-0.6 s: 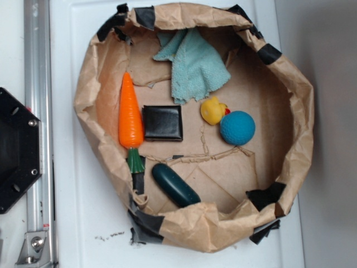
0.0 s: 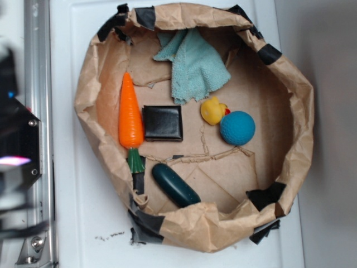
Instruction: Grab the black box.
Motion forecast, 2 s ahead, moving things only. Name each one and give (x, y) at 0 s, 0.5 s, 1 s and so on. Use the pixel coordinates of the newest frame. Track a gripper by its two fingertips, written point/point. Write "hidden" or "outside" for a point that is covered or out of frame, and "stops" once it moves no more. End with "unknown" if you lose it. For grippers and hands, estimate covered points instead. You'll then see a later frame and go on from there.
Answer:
dark green toy cucumber: (176, 186) (176, 186) (181, 197) (184, 200) (185, 200)
black robot gripper: outside (158, 114)/(169, 73) (160, 137)/(170, 95) (168, 136)/(175, 101) (176, 122)/(184, 84)

